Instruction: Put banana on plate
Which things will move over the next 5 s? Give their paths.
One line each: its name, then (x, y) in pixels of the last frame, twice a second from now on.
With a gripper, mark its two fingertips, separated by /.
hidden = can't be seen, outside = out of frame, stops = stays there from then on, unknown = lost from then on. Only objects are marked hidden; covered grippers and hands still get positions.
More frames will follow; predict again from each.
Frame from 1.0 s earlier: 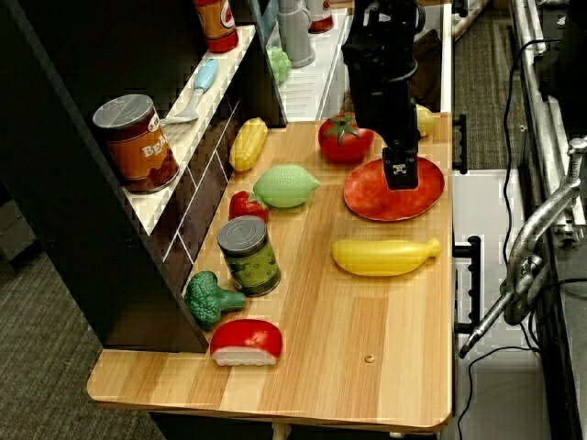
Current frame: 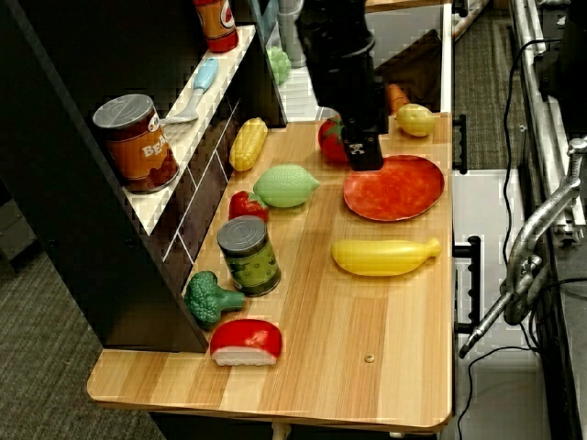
yellow banana: (384, 258) (384, 258) (384, 258) (384, 258) (383, 257) (381, 256) (379, 255) (378, 241) (377, 219) (394, 192) (410, 173)
black robot gripper: (368, 169)/(374, 131) (364, 195)/(371, 155) (360, 221)/(368, 180) (356, 248)/(365, 204) (354, 261)/(363, 219) (353, 272)/(361, 232) (353, 282)/(359, 245) (350, 273)/(356, 238) (346, 252)/(353, 218) (364, 224)/(369, 191) (380, 206)/(385, 173)

